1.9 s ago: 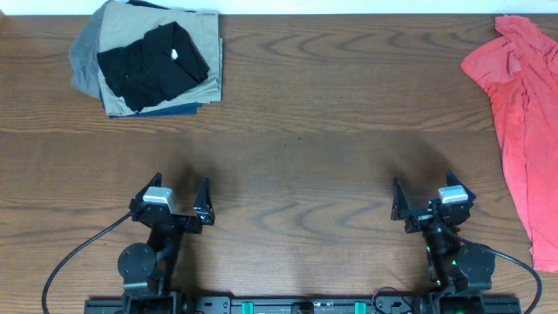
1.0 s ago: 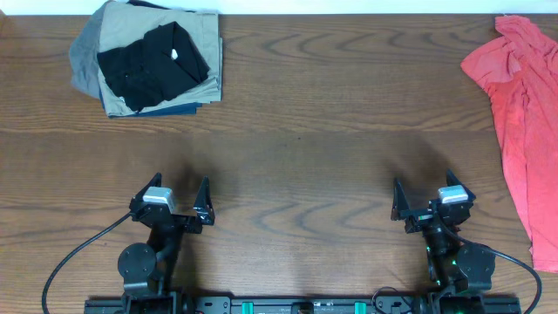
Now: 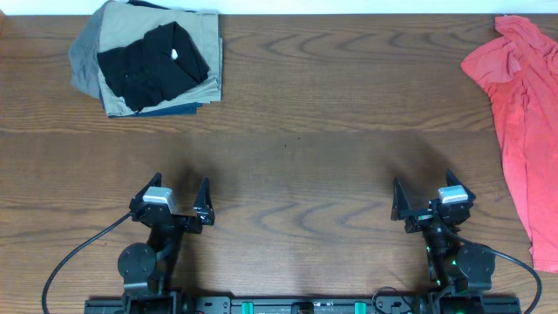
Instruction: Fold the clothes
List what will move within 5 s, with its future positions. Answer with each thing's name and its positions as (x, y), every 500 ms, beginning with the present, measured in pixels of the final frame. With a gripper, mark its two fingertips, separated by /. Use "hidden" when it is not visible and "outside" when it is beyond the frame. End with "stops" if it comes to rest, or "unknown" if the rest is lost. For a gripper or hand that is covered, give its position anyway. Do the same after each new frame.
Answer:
red t-shirt: (534, 129) (534, 129) (534, 129) (534, 129) (534, 129) (534, 129) (534, 129) (534, 129) (534, 129) (534, 129) (490, 124)
right gripper: (396, 178)/(449, 170) (377, 189)/(420, 166) (400, 188)/(449, 160) (456, 45)/(511, 33) (503, 26)/(541, 19) (511, 63)/(541, 70) (508, 70)/(532, 75) (506, 75)/(523, 78) (506, 75)/(516, 77) (506, 76)/(511, 78) (406, 81)/(410, 84)

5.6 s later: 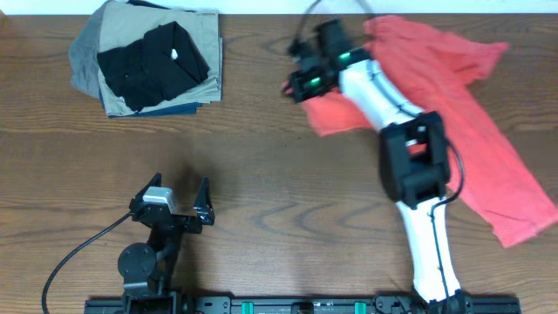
red t-shirt: (438, 119) (395, 125) (370, 133) (355, 143) (346, 148) stops
right gripper: (286, 88)/(289, 92) (249, 130)/(253, 134) (231, 153)/(234, 149) (225, 164)/(227, 146) (270, 133)/(301, 125) (403, 104)/(442, 120) (467, 125)/(505, 157) (463, 159)/(495, 195) (477, 174)/(500, 209) (480, 183)/(496, 207) (483, 185)/(493, 203)

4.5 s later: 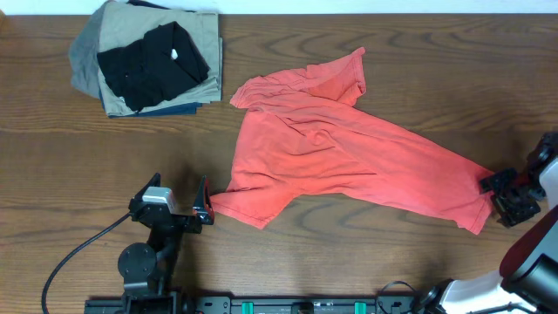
right gripper: (480, 184)/(495, 207) (483, 185)/(493, 203) (483, 185)/(493, 204) (480, 186)/(493, 207) (481, 189)/(489, 205) (484, 187)/(492, 207) (488, 186)/(495, 205) (487, 187)/(493, 205) (481, 192)/(486, 204) (489, 184)/(493, 190) (504, 147)/(508, 152)

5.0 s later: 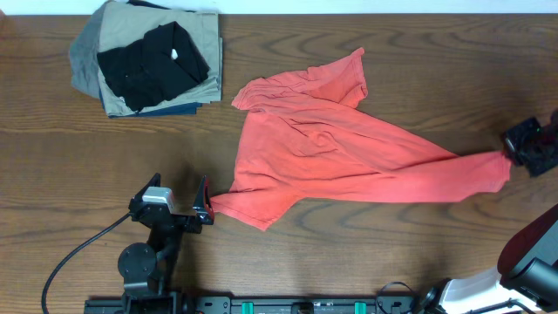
red t-shirt: (344, 147) (352, 141) (361, 135) (371, 136) stops
left gripper: (157, 173)/(205, 176) (157, 173)/(205, 176) (157, 173)/(205, 176) (157, 173)/(205, 176) (157, 173)/(205, 176) (184, 173)/(226, 186) (208, 165)/(243, 188) (267, 178)/(286, 202) (279, 189)/(298, 204) (284, 200)/(299, 210) (283, 207)/(292, 213)
right gripper: (504, 149)/(507, 154) (508, 118)/(512, 123) (518, 94)/(525, 103) (517, 87)/(542, 117) (492, 113)/(524, 153) (466, 141)/(495, 181) stops

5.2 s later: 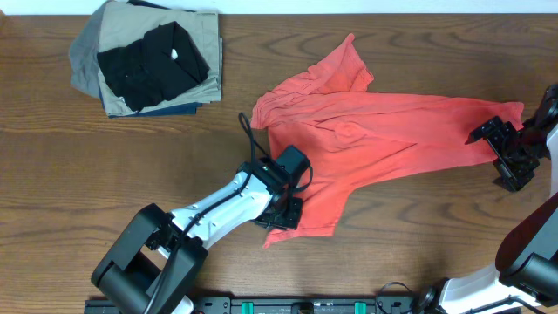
red t-shirt: (369, 137) (358, 140) (352, 144) (337, 158) (332, 161) (332, 161) (333, 161) (335, 160) (336, 159) (338, 156) (340, 151)
left gripper: (282, 209)/(289, 214) (265, 210)/(270, 214) (260, 214)/(265, 217) (240, 224)/(245, 228) (237, 222)/(242, 226) (238, 222)/(243, 226) (239, 221)/(244, 225) (240, 220)/(245, 223) (242, 218)/(247, 222) (243, 216)/(248, 219) (242, 212)/(247, 215)
right gripper: (466, 143)/(493, 182) (466, 143)/(493, 182) (461, 142)/(489, 181) (473, 152)/(500, 192) (459, 174)/(484, 210) (466, 173)/(485, 200) (473, 166)/(482, 179) (477, 152)/(481, 159) (477, 134)/(482, 140) (481, 123)/(485, 128) (488, 122)/(492, 128)

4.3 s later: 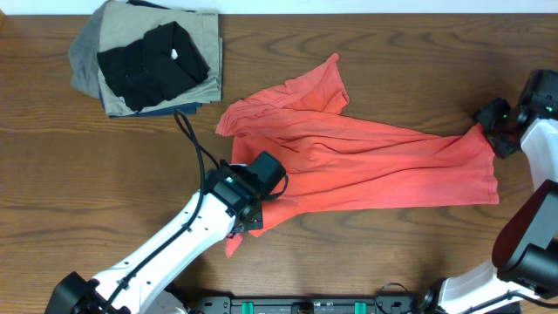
red t-shirt: (337, 158) (339, 153) (341, 149) (343, 149) (303, 185) (292, 200) (295, 200) (295, 200) (295, 200) (303, 187) (319, 155)
left gripper: (243, 217)/(248, 221) (242, 213)/(247, 217) (241, 209)/(246, 213) (220, 206)/(225, 210) (185, 208)/(190, 212) (194, 206)/(199, 210) (209, 205)/(214, 208) (208, 206)/(213, 209) (208, 206)/(213, 209) (215, 201)/(220, 205) (233, 189)/(238, 193)
right gripper: (478, 123)/(482, 128) (485, 123)/(489, 128) (492, 122)/(496, 128) (513, 111)/(520, 120) (525, 114)/(542, 139) (471, 124)/(506, 150) (400, 151)/(441, 165) (346, 185)/(384, 187) (341, 197)/(365, 196) (359, 180)/(372, 182) (379, 132)/(406, 139)

